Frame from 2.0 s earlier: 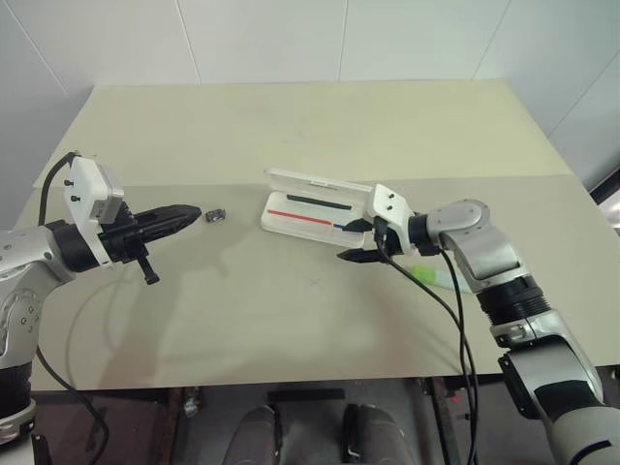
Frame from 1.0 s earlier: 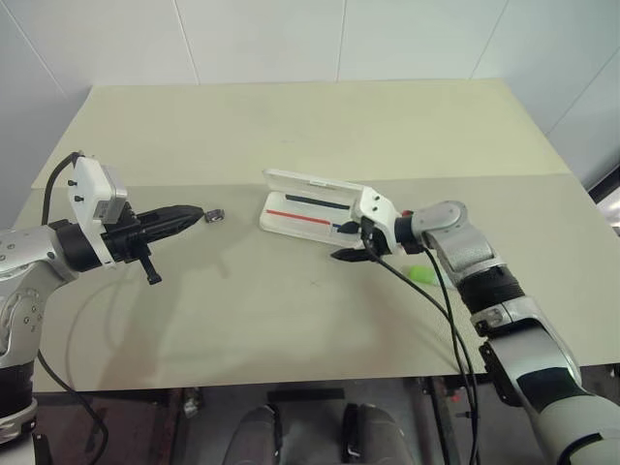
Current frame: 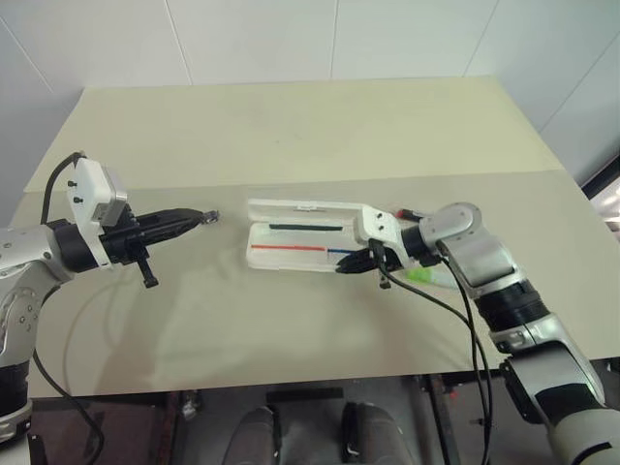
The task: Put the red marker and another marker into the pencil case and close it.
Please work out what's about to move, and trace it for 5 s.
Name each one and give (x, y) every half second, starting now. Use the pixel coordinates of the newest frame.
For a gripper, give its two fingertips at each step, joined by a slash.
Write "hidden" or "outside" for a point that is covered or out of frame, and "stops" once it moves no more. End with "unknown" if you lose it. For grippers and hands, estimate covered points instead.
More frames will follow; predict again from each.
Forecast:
white pencil case: (307, 236) (292, 267) stops
red-capped black marker: (432, 220) (432, 220) (432, 220) (432, 220) (432, 220) (432, 220) (429, 218) (427, 221) (422, 224) (405, 242) (374, 268)
left gripper: (203, 216)/(202, 212) (209, 225)/(208, 221) (222, 255)/(221, 251) (221, 254)/(220, 250) (221, 252)/(220, 248) (222, 248)/(221, 244) (222, 247)/(221, 243) (222, 247)/(221, 243) (220, 246)/(219, 242) (217, 243)/(216, 239) (216, 240)/(215, 236)
right gripper: (335, 270)/(338, 264) (326, 295)/(328, 289) (326, 298)/(327, 287) (332, 307)/(329, 279) (356, 297)/(354, 265) (394, 236)/(402, 208) (419, 232)/(430, 206) (424, 228)/(431, 214) (421, 229)/(427, 217) (406, 248)/(407, 235) (377, 274)/(376, 261)

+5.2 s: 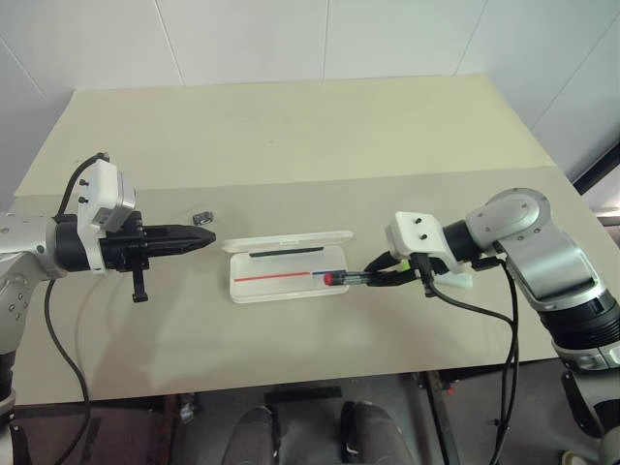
red-capped black marker: (361, 278) (326, 275) (304, 271) (282, 266) (281, 263) (279, 260) stops
left gripper: (216, 238)/(215, 234) (216, 237)/(215, 233) (216, 237)/(215, 233) (216, 236)/(215, 232) (216, 236)/(215, 232) (216, 236)/(215, 232) (216, 236)/(215, 232) (191, 238)/(190, 234) (174, 243)/(173, 239) stops
right gripper: (366, 285)/(363, 271) (332, 281)/(329, 268) (310, 276)/(308, 264) (289, 270)/(287, 259) (290, 280)/(288, 264) (293, 293)/(290, 274) (306, 299)/(303, 278) (368, 272)/(368, 253) (410, 271)/(411, 247) (428, 286)/(430, 251) (435, 290)/(438, 261)

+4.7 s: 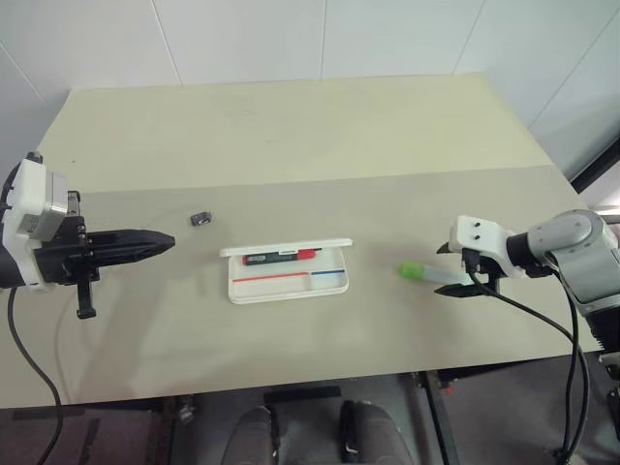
green-capped highlighter: (437, 275) (434, 275) (400, 276) (331, 281) (292, 285) (269, 282) (267, 280) (269, 285) stops
left gripper: (175, 242)/(174, 238) (177, 245)/(176, 241) (187, 247)/(186, 243) (194, 238)/(193, 234) (197, 238)/(196, 234) (195, 240)/(194, 236) (196, 240)/(195, 236) (197, 239)/(196, 236) (193, 236)/(192, 232) (170, 232)/(169, 228) (162, 211)/(161, 208)
right gripper: (433, 291)/(436, 252) (437, 290)/(440, 267) (405, 287)/(405, 267) (339, 292)/(339, 271) (300, 295)/(299, 274) (280, 290)/(277, 270) (277, 288)/(275, 268) (278, 301)/(273, 270) (292, 300)/(286, 261) (323, 287)/(321, 251) (329, 280)/(329, 245)

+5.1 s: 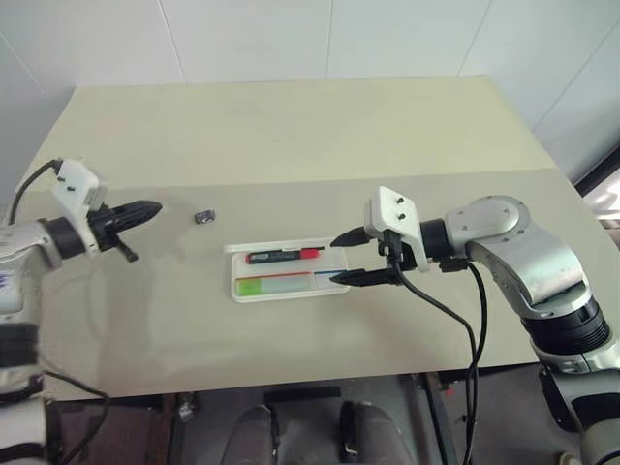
small grey pencil sharpener: (205, 217) (205, 217) (205, 217) (210, 216) (216, 216) (220, 218) (219, 219) (216, 219) (214, 220) (216, 223) (208, 212)
left gripper: (162, 206)/(160, 203) (195, 218)/(193, 215) (189, 220)/(187, 217) (198, 216)/(196, 213) (207, 212)/(200, 207) (204, 208)/(180, 196) (211, 215)/(182, 198) (240, 228)/(216, 208) (238, 232)/(215, 209) (236, 233)/(220, 216) (219, 216)/(214, 208)
right gripper: (328, 279)/(329, 244) (327, 276)/(328, 241) (327, 277)/(327, 242) (325, 280)/(325, 245) (325, 280)/(325, 246) (325, 282)/(325, 248) (325, 283)/(325, 249) (325, 282)/(325, 247) (314, 248)/(315, 208) (324, 238)/(325, 201) (331, 227)/(333, 193)

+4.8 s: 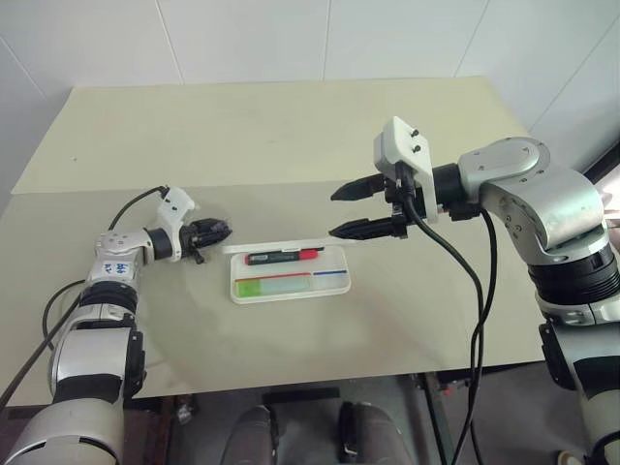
small grey pencil sharpener: (220, 226) (190, 191) (225, 158) (298, 182) (324, 240) (319, 267) (316, 282) (292, 286) (270, 313) (283, 303) (305, 282)
left gripper: (232, 231)/(226, 222) (200, 195)/(195, 187) (234, 164)/(230, 154) (307, 191)/(302, 178) (331, 250)/(327, 236) (326, 276)/(321, 262) (323, 291)/(318, 276) (301, 295)/(296, 281) (278, 321)/(274, 308) (292, 310)/(287, 298) (313, 289)/(307, 277)
right gripper: (328, 232)/(330, 198) (335, 219)/(338, 185) (348, 212)/(353, 178) (376, 209)/(382, 175) (389, 211)/(397, 176) (389, 212)/(396, 177) (389, 211)/(395, 176) (388, 213)/(394, 178) (386, 221)/(389, 186) stops

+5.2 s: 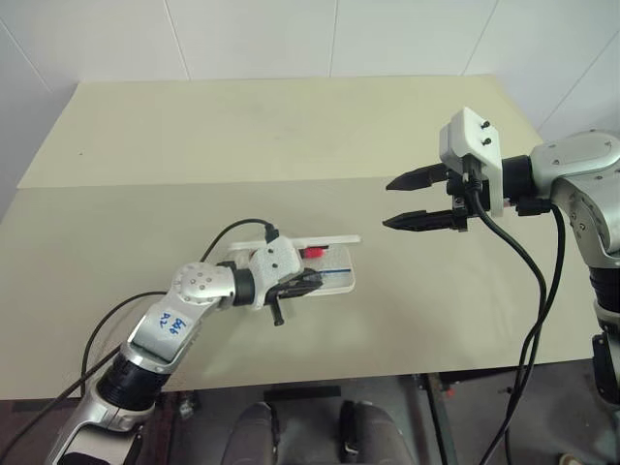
small grey pencil sharpener: (314, 276) (326, 272) (337, 267) (343, 274) (343, 281) (344, 287) (340, 275) stops
left gripper: (323, 283)/(316, 271) (335, 278)/(328, 266) (346, 272)/(339, 262) (355, 276)/(348, 261) (359, 277)/(351, 258) (363, 278)/(355, 255) (350, 277)/(344, 267) (333, 282)/(330, 275) (326, 283)/(325, 278) (284, 237)/(282, 233) (245, 194)/(243, 190)
right gripper: (382, 223)/(386, 188) (383, 224)/(386, 189) (383, 226)/(386, 191) (382, 225)/(386, 190) (382, 224)/(386, 189) (382, 223)/(387, 188) (375, 236)/(376, 200) (368, 254)/(366, 218) (363, 267)/(358, 231) (363, 254)/(359, 215) (362, 236)/(360, 196)

